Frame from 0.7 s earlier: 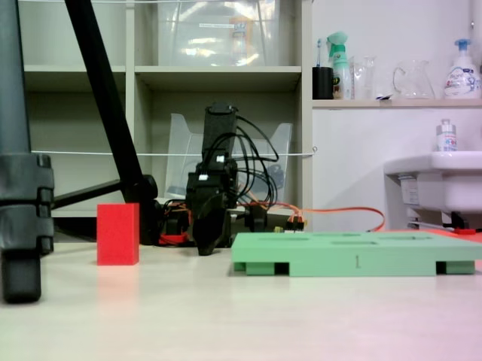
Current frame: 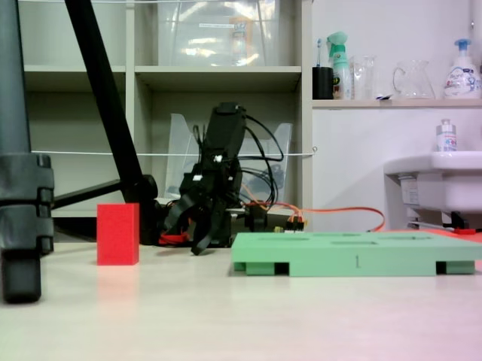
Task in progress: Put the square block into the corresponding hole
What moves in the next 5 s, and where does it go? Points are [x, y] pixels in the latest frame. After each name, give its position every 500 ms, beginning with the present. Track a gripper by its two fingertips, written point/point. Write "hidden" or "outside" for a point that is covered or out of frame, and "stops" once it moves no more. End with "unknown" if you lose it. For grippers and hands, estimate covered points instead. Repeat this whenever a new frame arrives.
red square block: [117, 234] [117, 234] [117, 234] [117, 234] [118, 234] [121, 234] [126, 233] [129, 231] [180, 175] [296, 166] [333, 180]
gripper: [173, 249]/[194, 261] [172, 189]/[188, 191] [158, 164]/[178, 166] [102, 187]/[153, 188] [89, 226]/[139, 224] [106, 233]/[142, 232] [106, 232]/[148, 230] [114, 232]/[144, 231] [165, 161]/[195, 160] [286, 171]/[317, 166] [313, 188]/[345, 181]

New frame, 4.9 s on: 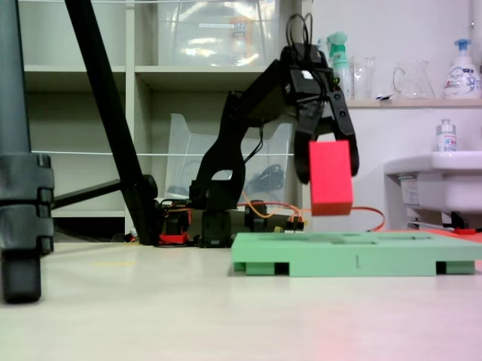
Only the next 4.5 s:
red square block: [331, 178] [342, 188] [353, 199] [358, 205] [354, 207] [351, 215] [352, 227] [352, 237] stops
gripper: [311, 182]/[342, 175] [322, 203]/[354, 196] [339, 212]/[370, 204] [340, 214]/[372, 206] [332, 211]/[363, 205] [330, 228]/[361, 223] [310, 243]/[365, 234] [281, 145]/[328, 143] [142, 60]/[173, 79] [170, 147]/[182, 177]

